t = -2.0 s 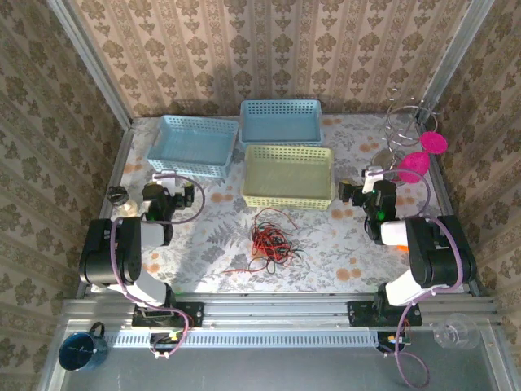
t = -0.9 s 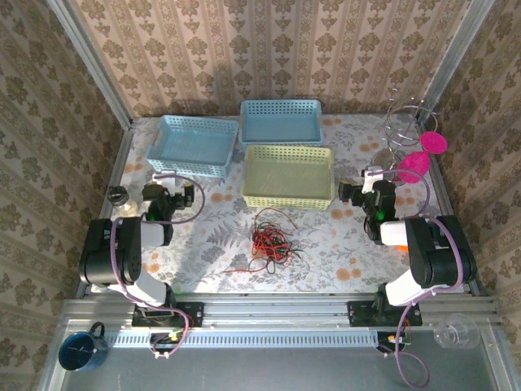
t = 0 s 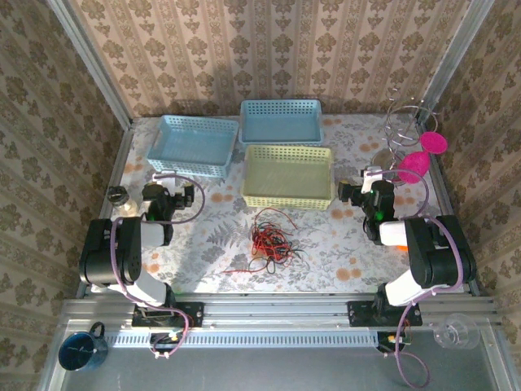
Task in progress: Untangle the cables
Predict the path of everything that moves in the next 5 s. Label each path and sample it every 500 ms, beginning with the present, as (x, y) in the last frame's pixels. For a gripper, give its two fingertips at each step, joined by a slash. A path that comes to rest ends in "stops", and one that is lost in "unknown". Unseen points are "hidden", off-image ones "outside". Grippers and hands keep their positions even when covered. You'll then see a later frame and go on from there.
red cable: (269, 235) (269, 235) (269, 235) (269, 235) (269, 235) (269, 235) (269, 233) (269, 228) (271, 218) (280, 195) (287, 177)
black cable: (275, 247) (275, 247) (275, 247) (275, 247) (275, 247) (275, 247) (276, 246) (278, 245) (281, 242) (289, 231) (295, 222)
green cable: (276, 245) (276, 245) (276, 245) (276, 245) (276, 245) (276, 245) (277, 244) (279, 242) (282, 238) (289, 229) (294, 222)
black cable: (273, 251) (273, 251) (273, 251) (273, 251) (273, 251) (273, 251) (274, 250) (275, 249) (279, 246) (288, 235) (295, 226)
tangle of red and black cables: (268, 248) (268, 248) (268, 248) (268, 248) (268, 248) (268, 248) (269, 248) (271, 247) (274, 244) (279, 234) (283, 227)
robot's left gripper: (159, 183)/(187, 184) (159, 183)/(187, 184) (165, 162)/(197, 166) (153, 189)/(177, 181) (212, 234)/(231, 227) (220, 238)/(241, 230) (218, 237)/(239, 229) (216, 235)/(237, 226) (216, 235)/(237, 226) (225, 212)/(247, 208) (243, 210)/(264, 211)
robot's right gripper: (346, 181)/(374, 180) (346, 181)/(374, 180) (359, 158)/(390, 162) (339, 180)/(357, 184) (292, 237)/(301, 233) (284, 238)/(293, 235) (283, 237)/(285, 237) (278, 220)/(279, 220) (287, 188)/(288, 187) (300, 143)/(301, 143) (306, 116)/(307, 115)

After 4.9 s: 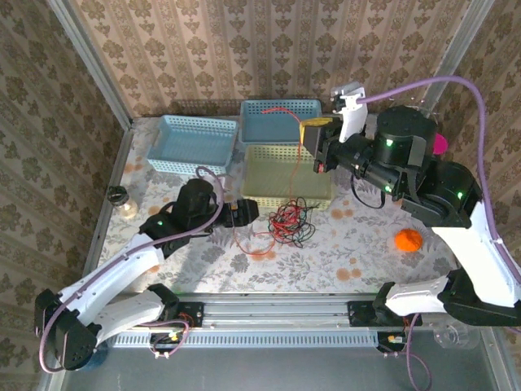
red cable: (287, 178) (292, 174) (297, 171) (301, 168) (286, 177) (275, 184) (249, 169) (216, 143) (182, 116) (174, 103) (185, 118)
black cable: (295, 223) (295, 217) (296, 211) (296, 206) (286, 214) (292, 219) (299, 220) (304, 220) (309, 220) (308, 223) (306, 225)
green cable: (294, 222) (295, 218) (296, 214) (296, 211) (287, 220) (291, 224) (296, 224) (299, 222) stops
black cable: (295, 226) (295, 220) (295, 214) (294, 208) (284, 219) (288, 223) (293, 223) stops
tangle of red and black cables: (283, 227) (284, 221) (285, 216) (285, 210) (279, 215) (282, 218) (287, 221) (290, 224) (293, 226) (293, 230) (291, 233)
robot's left gripper: (237, 209)/(258, 208) (270, 190)/(286, 199) (302, 190)/(302, 190) (288, 144)/(289, 145) (290, 141)/(290, 141) (285, 143)/(286, 143) (228, 146)/(229, 146) (186, 108)/(187, 108) (147, 42)/(148, 42) (150, 55)/(151, 55) (169, 66)/(169, 66)
robot's right gripper: (304, 123)/(305, 122) (298, 112)/(299, 112) (309, 112)/(310, 111) (327, 166)/(360, 162) (302, 196)/(331, 189) (294, 196)/(295, 196) (332, 210)/(333, 210) (344, 223)/(345, 223) (345, 234)/(345, 234) (328, 244)/(329, 244) (324, 249)/(325, 249)

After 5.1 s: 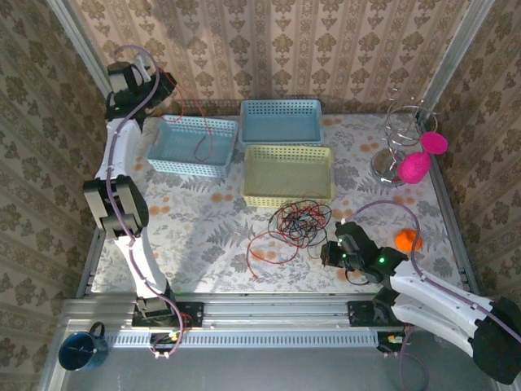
red cable: (186, 121) (190, 132) (189, 140) (199, 147) stops
black cable: (306, 226) (306, 226) (306, 226) (306, 226) (307, 226) (308, 226) (309, 226) (311, 223) (316, 207) (337, 182) (358, 157)
green cable: (300, 222) (300, 222) (300, 222) (300, 222) (300, 222) (300, 222) (300, 222) (292, 223) (279, 223) (274, 225) (268, 228)
black cable: (296, 224) (296, 224) (296, 224) (296, 224) (296, 224) (296, 224) (296, 225) (287, 226) (272, 228) (263, 229) (255, 231)
tangle of red and black cables: (291, 233) (291, 233) (291, 233) (291, 233) (291, 233) (291, 233) (290, 234) (280, 234) (264, 234) (256, 235) (249, 237)
robot's left gripper: (175, 78)/(175, 78) (175, 115)/(184, 106) (173, 130)/(186, 127) (169, 135)/(184, 139) (198, 147)/(215, 151) (258, 220)/(272, 225) (283, 223)/(290, 225) (274, 227)/(275, 227) (242, 223)/(242, 224) (229, 232)/(229, 232) (226, 234)/(227, 234)
robot's right gripper: (323, 250)/(324, 250) (321, 243)/(326, 244) (323, 240)/(333, 241) (327, 242)/(338, 243) (322, 236)/(330, 237) (325, 218)/(335, 217) (327, 223)/(331, 223) (337, 219)/(337, 219) (344, 218)/(344, 218) (361, 188)/(361, 188) (383, 149)/(383, 149)

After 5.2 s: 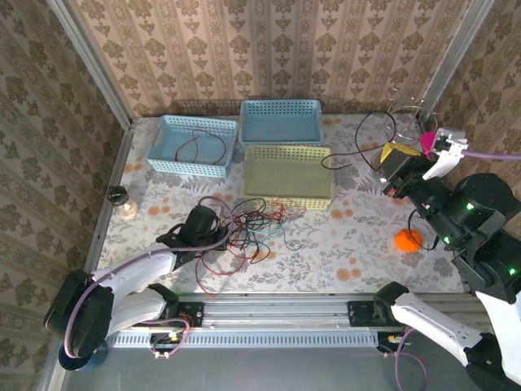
black cable: (366, 147) (339, 152) (315, 148) (297, 130) (289, 109) (282, 130) stops
robot's left gripper: (226, 234)/(227, 234) (222, 225)/(235, 227) (189, 216)/(217, 215) (156, 224)/(187, 215) (160, 227)/(191, 219) (178, 222)/(207, 218) (211, 228)/(232, 227) (239, 235)/(255, 237) (245, 230)/(245, 230) (237, 223)/(237, 223) (232, 220)/(232, 220)
robot's right gripper: (389, 142)/(390, 142) (359, 149)/(360, 149) (327, 140)/(328, 140) (313, 116)/(314, 116) (301, 94)/(302, 94) (295, 105)/(309, 109) (288, 177)/(301, 177) (283, 220)/(297, 218) (279, 225)/(280, 225) (280, 226)/(291, 223) (258, 246)/(270, 235)

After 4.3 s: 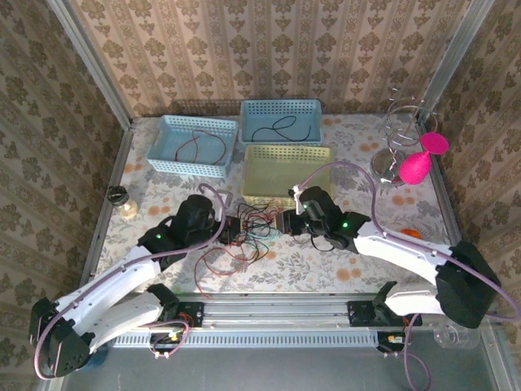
green cable: (263, 232) (264, 234) (264, 235) (266, 233) (287, 185) (298, 138) (287, 140) (286, 167) (292, 175) stops
robot's left gripper: (240, 222)/(241, 222) (233, 220)/(234, 220) (229, 223)/(229, 223) (226, 224)/(226, 224) (228, 234)/(228, 234) (229, 231)/(230, 230) (227, 229)/(227, 229) (224, 229)/(225, 229) (224, 232)/(224, 232) (224, 233)/(229, 232) (205, 221)/(225, 217)
robot's right gripper: (278, 219)/(286, 217) (271, 235)/(282, 229) (257, 245)/(263, 238) (269, 233)/(270, 233) (304, 201)/(305, 201) (306, 128)/(307, 128) (295, 108)/(295, 108) (284, 160)/(298, 153) (295, 184)/(310, 179) (290, 221)/(304, 216) (268, 232)/(281, 227)

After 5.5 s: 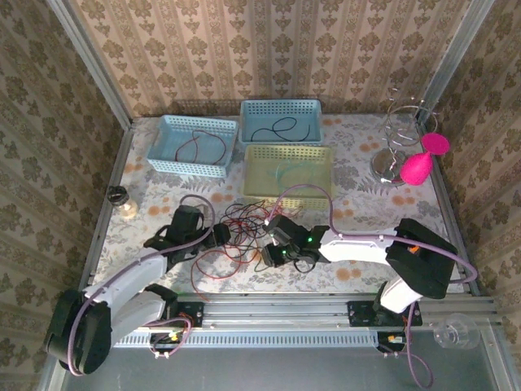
black cable: (252, 237) (257, 232) (307, 193) (356, 153) (314, 163) (316, 155) (301, 121) (293, 105) (283, 131) stops
robot's left gripper: (210, 237)/(227, 233) (220, 237)/(220, 237) (222, 234)/(222, 234) (219, 228)/(234, 224) (204, 216)/(221, 212) (195, 223)/(216, 220) (193, 229)/(215, 225) (194, 229)/(216, 225) (199, 230)/(220, 226) (214, 236)/(231, 233) (235, 237)/(235, 236)
robot's right gripper: (266, 255)/(272, 253) (286, 225)/(287, 224) (343, 175)/(344, 175) (392, 148)/(393, 147) (350, 144)/(351, 144) (340, 137)/(341, 137) (324, 96)/(325, 96) (303, 58)/(312, 60) (299, 113)/(313, 116) (274, 202)/(288, 199) (277, 226)/(291, 223)

